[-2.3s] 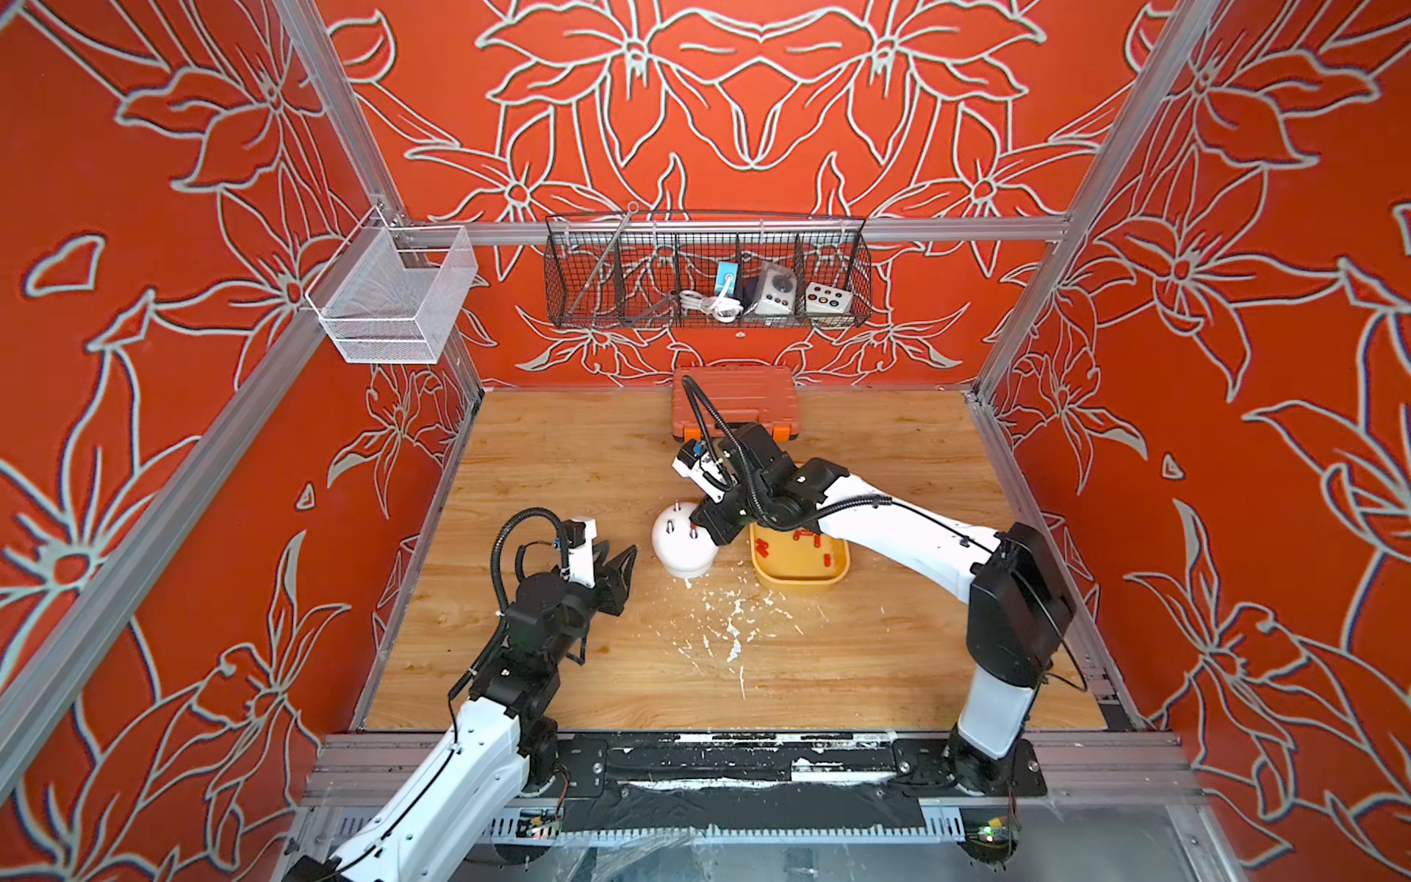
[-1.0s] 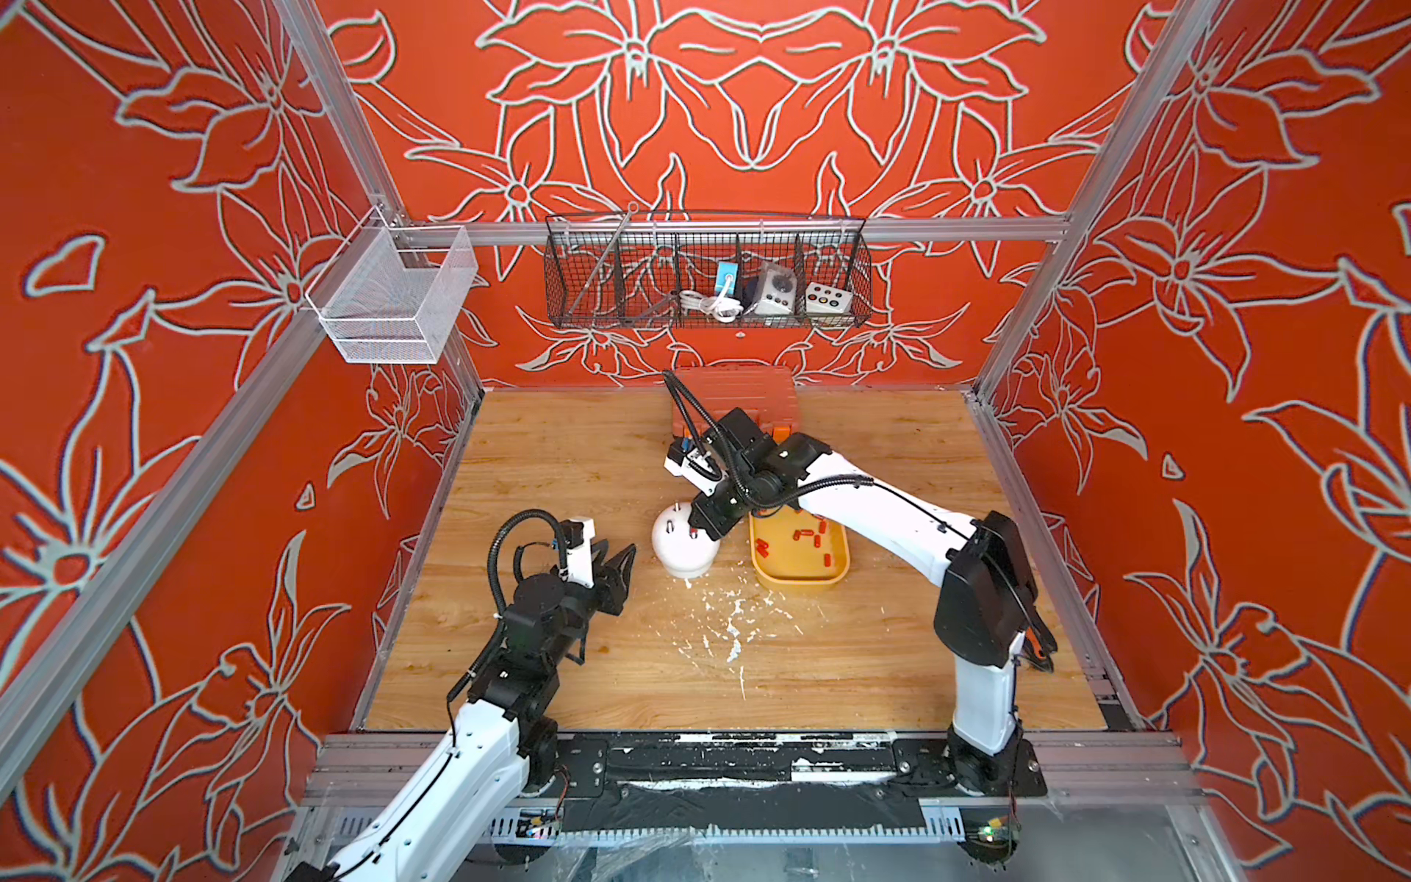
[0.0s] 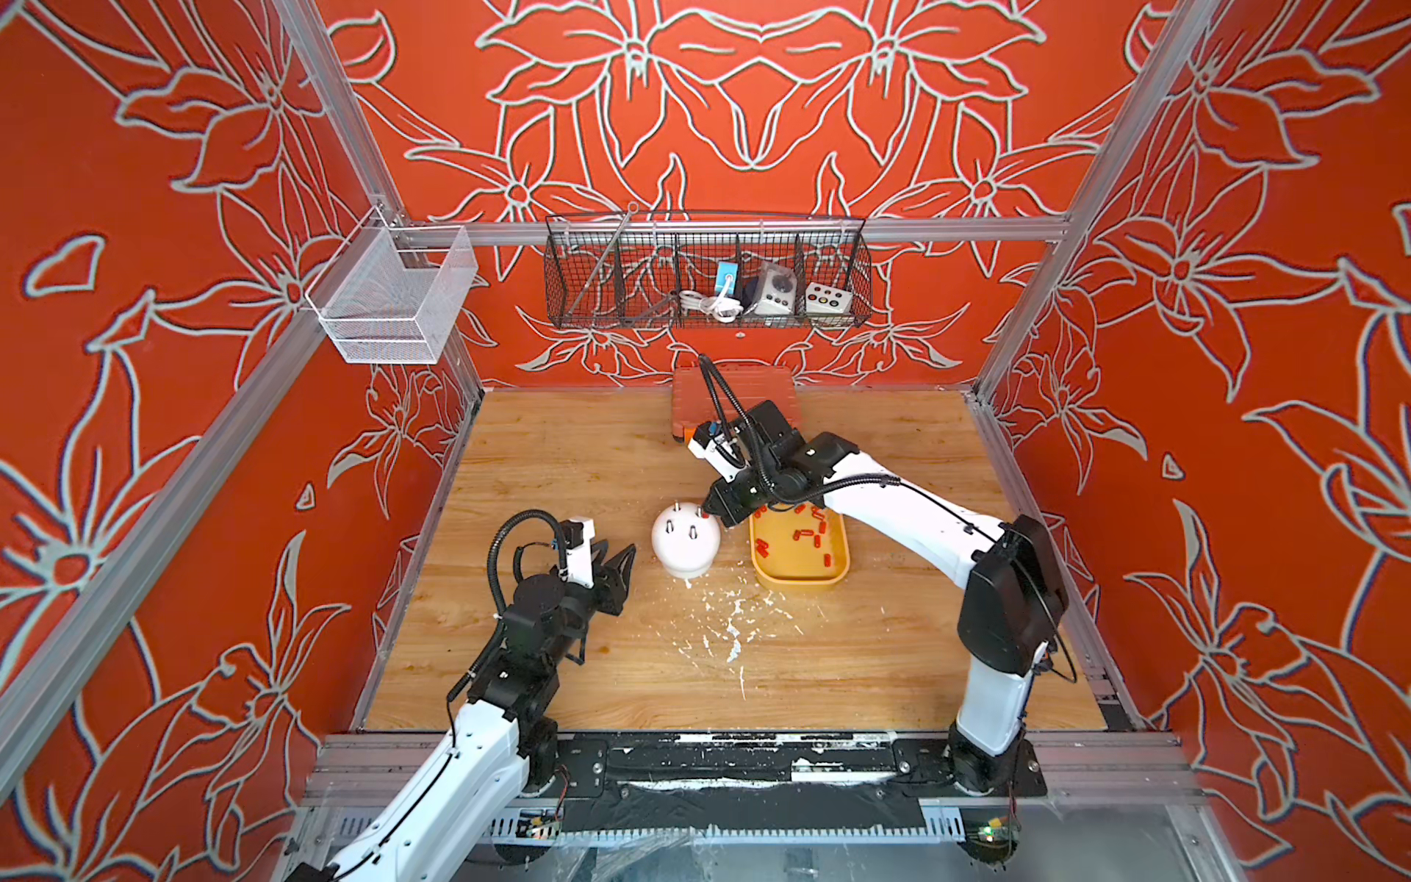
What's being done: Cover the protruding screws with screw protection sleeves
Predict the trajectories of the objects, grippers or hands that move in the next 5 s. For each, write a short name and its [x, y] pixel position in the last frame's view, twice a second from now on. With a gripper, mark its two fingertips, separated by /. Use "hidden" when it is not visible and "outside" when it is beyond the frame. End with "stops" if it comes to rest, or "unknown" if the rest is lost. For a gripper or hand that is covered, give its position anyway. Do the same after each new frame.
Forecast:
red screw sleeve: [703, 514] [699, 518] [694, 523] [691, 526] [694, 532] [700, 532] [728, 524] [747, 505] [744, 522] [728, 530] [721, 531]
robot's left gripper: [607, 542]/[632, 547] [607, 542]/[632, 547] [608, 544]/[633, 549] [608, 544]/[633, 549] [608, 544]/[633, 549] [608, 544]/[633, 549] [611, 521]/[631, 519] [651, 543]/[669, 543] [634, 540]/[656, 542] [623, 559]/[653, 568] [622, 558]/[653, 567]
robot's right gripper: [703, 509]/[704, 508] [694, 511]/[695, 510] [691, 519]/[692, 519] [691, 522]/[692, 521] [693, 526]/[694, 526] [703, 529]/[704, 528] [738, 515]/[739, 515] [753, 497]/[754, 497] [747, 526]/[748, 525] [726, 530]/[727, 529] [724, 521]/[725, 520]

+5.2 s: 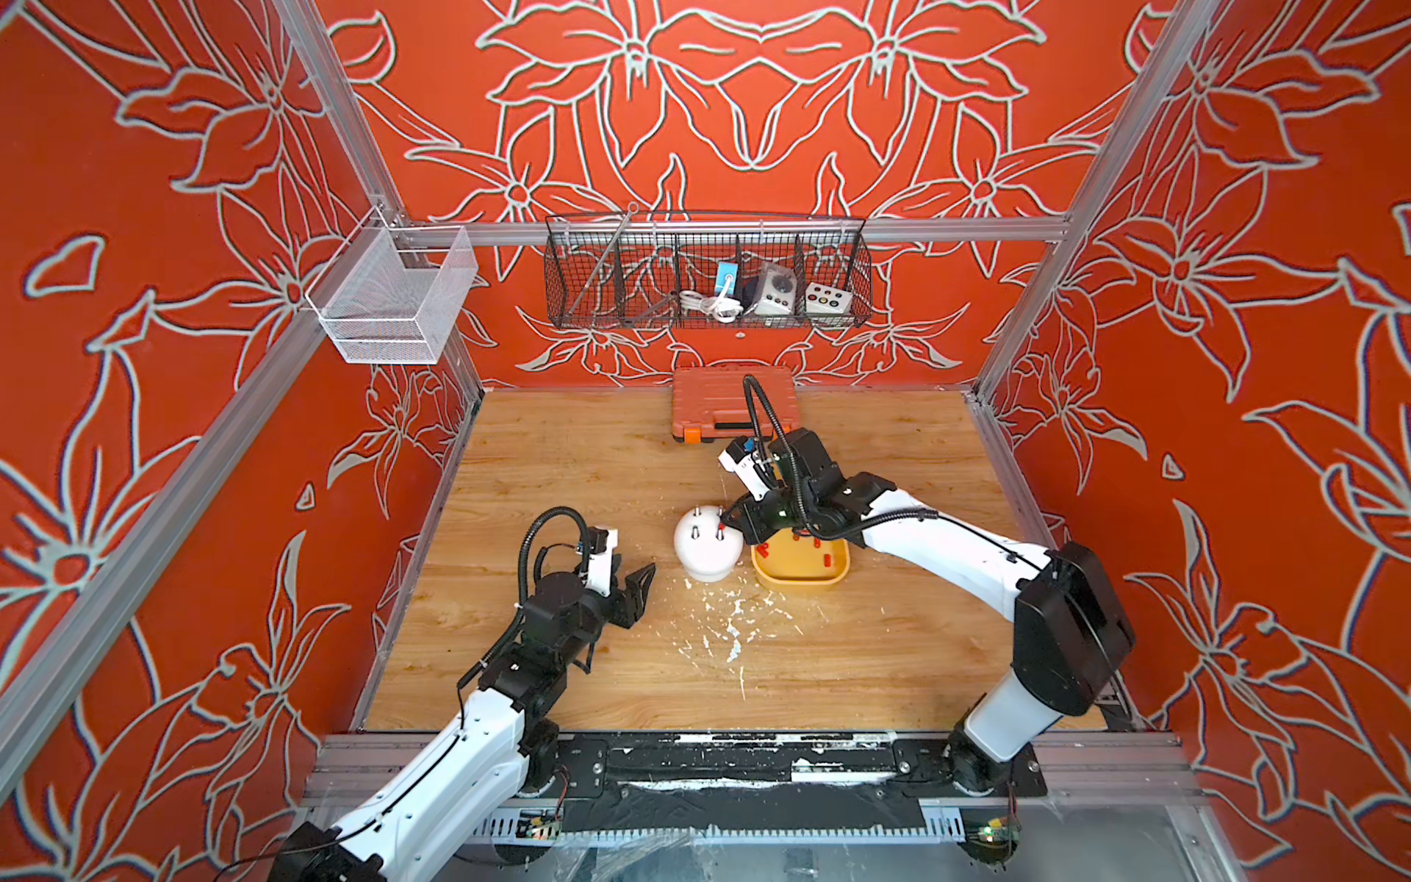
robot's left gripper: [622, 557]/[653, 567] [622, 559]/[654, 568] [622, 559]/[654, 568] [622, 559]/[654, 568] [622, 559]/[653, 568] [622, 559]/[653, 568] [621, 558]/[653, 568] [611, 551]/[649, 562] [613, 496]/[655, 499] [667, 521]/[696, 527] [665, 534]/[695, 540]
robot's right gripper: [722, 519]/[723, 519] [721, 522]/[722, 521] [719, 527]/[720, 526] [715, 532]/[724, 524] [722, 510]/[739, 503] [714, 522]/[731, 517] [714, 523]/[730, 520] [714, 517]/[737, 512] [771, 466]/[784, 464] [788, 487]/[797, 486] [798, 511]/[809, 510]

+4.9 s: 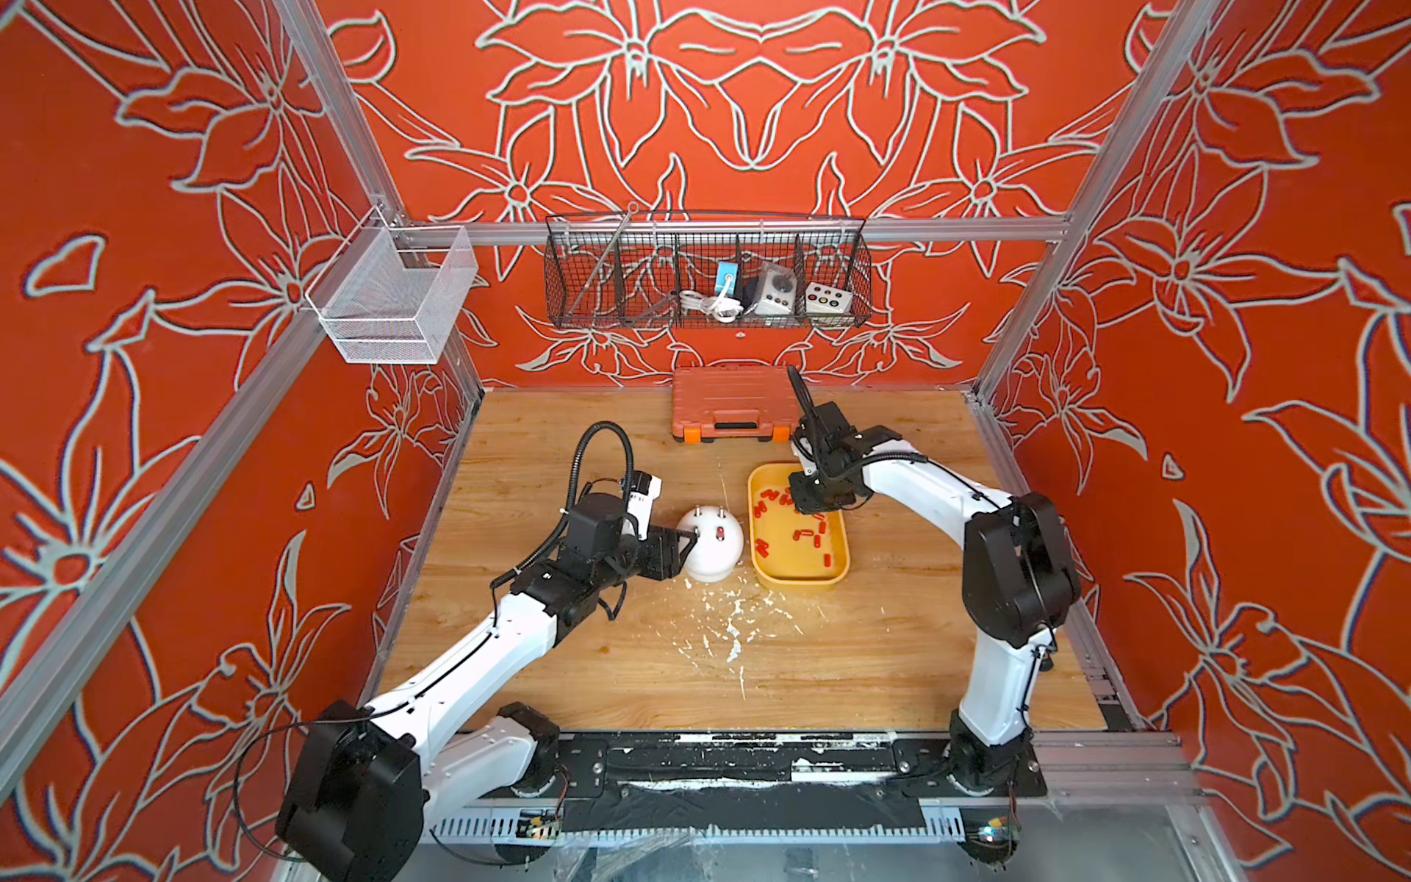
robot's left gripper: [664, 532]/[695, 538] [667, 543]/[698, 549] [665, 547]/[698, 553] [664, 549]/[697, 555] [664, 540]/[694, 550] [674, 554]/[694, 571] [664, 575]/[681, 598] [651, 579]/[672, 600] stops
robot's right gripper: [799, 506]/[809, 505] [798, 534]/[809, 534] [792, 534]/[804, 534] [795, 532]/[796, 532] [779, 492]/[780, 492] [752, 524]/[752, 524] [731, 614]/[731, 613] [773, 502]/[774, 502] [789, 513]/[794, 513] [787, 514]/[800, 512] [791, 504]/[808, 503]

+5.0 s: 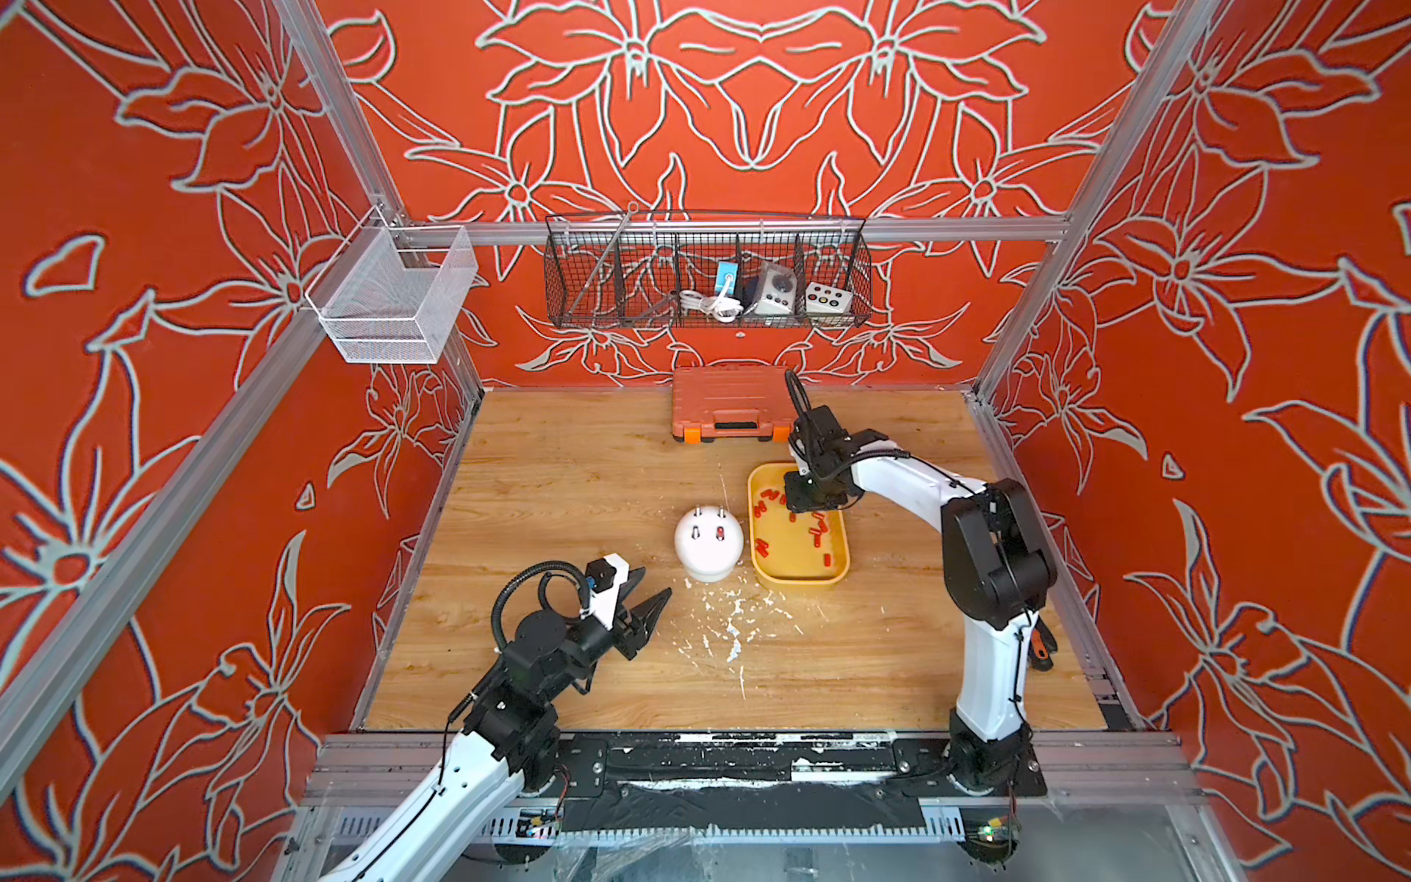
red screw sleeve: hidden [798, 507] [798, 507] [798, 507] [798, 507] hidden hidden hidden [771, 488] [740, 510] [726, 532]
robot's left gripper: [646, 572]/[670, 592] [645, 571]/[669, 591] [645, 571]/[669, 591] [645, 571]/[669, 591] [645, 571]/[669, 591] [644, 571]/[668, 590] [644, 571]/[668, 591] [645, 572]/[669, 592] [686, 547]/[700, 568] [712, 538]/[716, 565] [723, 541]/[727, 571]
robot's right gripper: [791, 504]/[808, 503] [789, 499]/[808, 498] [795, 496]/[796, 496] [795, 488]/[798, 488] [798, 501]/[810, 502] [794, 505]/[806, 505] [798, 503]/[799, 503] [798, 489]/[799, 489] [769, 480]/[769, 480] [743, 509]/[743, 508] [729, 529]/[729, 528]

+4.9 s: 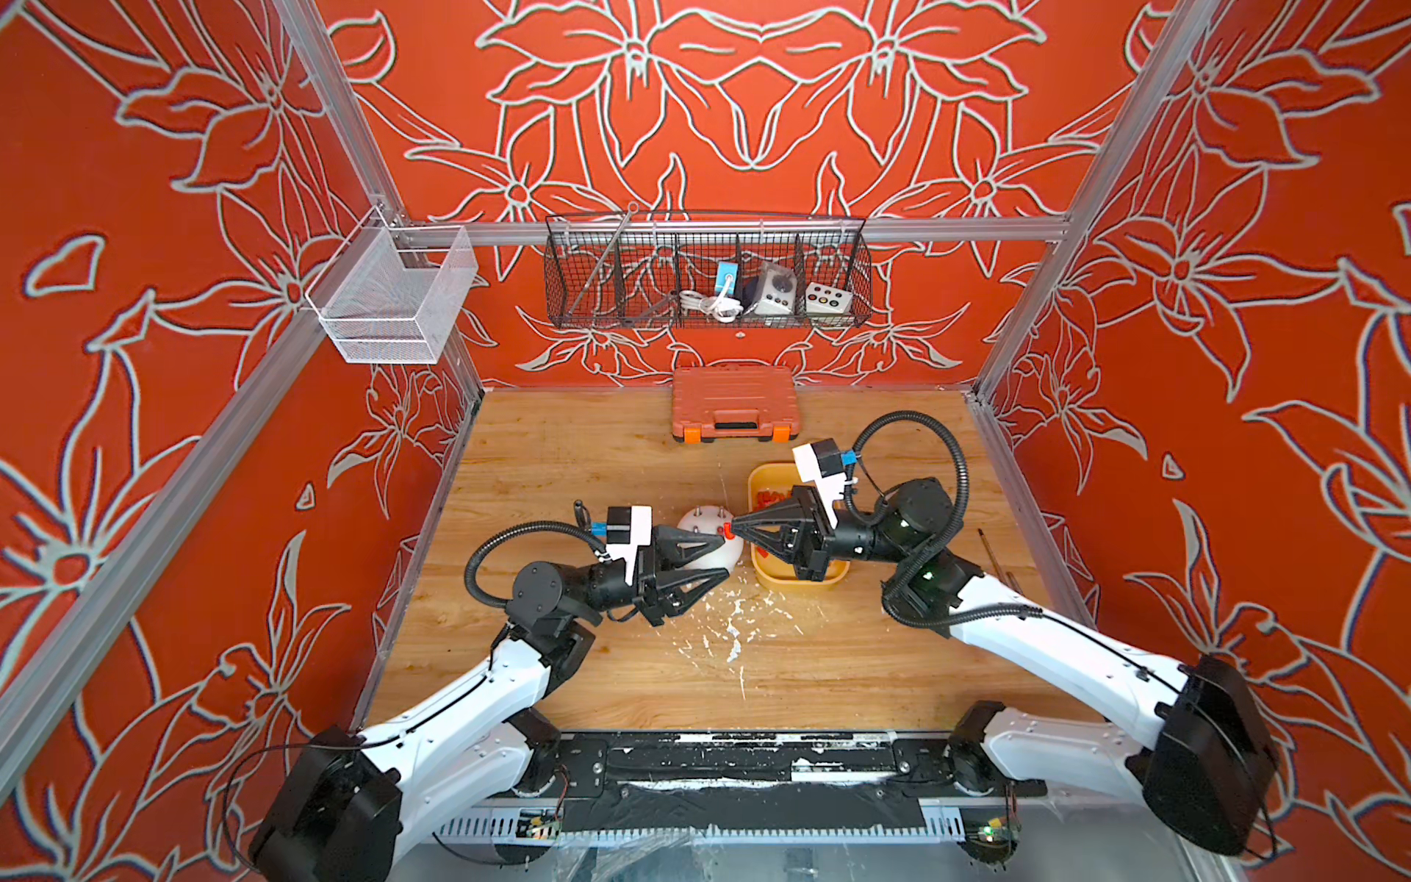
red screw sleeve: [728, 529] [719, 542] [720, 546] [727, 588] [730, 623] [729, 631] [728, 631] [723, 633] [728, 595] [723, 551] [721, 523]
robot's left gripper: [723, 541]/[726, 572] [723, 543]/[726, 564] [723, 552]/[724, 555] [725, 589]/[726, 592] [729, 635]/[730, 638] [727, 637]/[728, 640] [726, 637]/[727, 639] [724, 634]/[726, 640] [693, 597]/[710, 639] [681, 541]/[697, 567] [693, 509]/[704, 536]
robot's right gripper: [732, 526]/[732, 525] [722, 540]/[721, 539] [721, 542]/[721, 541] [761, 566]/[764, 519] [766, 636]/[762, 596] [734, 635]/[730, 600] [729, 632]/[727, 619] [727, 629]/[727, 628] [734, 592]/[734, 592] [735, 538]/[735, 537] [731, 522]/[731, 522]

